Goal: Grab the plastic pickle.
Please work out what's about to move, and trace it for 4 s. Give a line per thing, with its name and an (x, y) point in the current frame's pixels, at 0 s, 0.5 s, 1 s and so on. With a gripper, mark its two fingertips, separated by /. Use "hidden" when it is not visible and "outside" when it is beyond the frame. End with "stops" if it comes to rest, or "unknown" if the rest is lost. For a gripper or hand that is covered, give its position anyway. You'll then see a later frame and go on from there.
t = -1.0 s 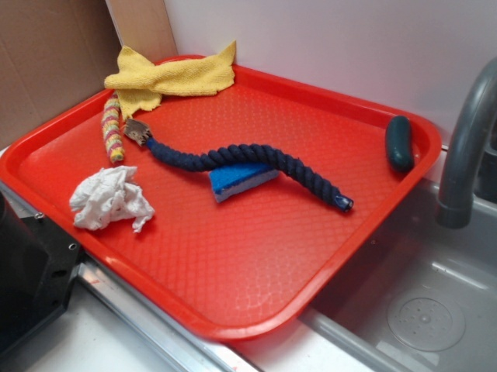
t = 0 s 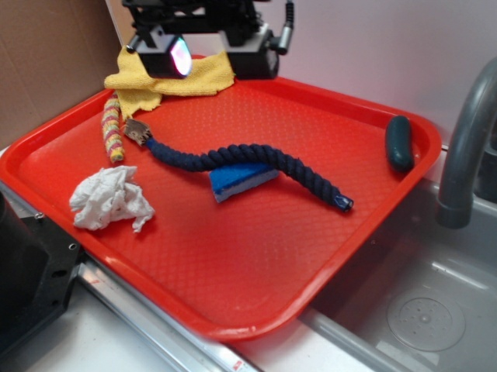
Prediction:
dark green plastic pickle: (399, 143) (399, 143) (399, 143) (394, 143) (389, 143) (368, 147) (290, 157) (245, 91) hidden
navy blue rope: (247, 154) (247, 154) (247, 154) (247, 154) (247, 154) (246, 157) (238, 169) stops
blue sponge: (242, 178) (242, 178) (242, 178) (242, 178) (242, 178) (240, 180) (226, 191) stops
robot's right gripper: (191, 78)/(258, 77) (206, 84)/(275, 78) (271, 96)/(340, 94) (336, 114)/(405, 110) (355, 137)/(421, 138) (330, 160)/(391, 160) (288, 166)/(326, 167) (223, 74)/(266, 74) outside

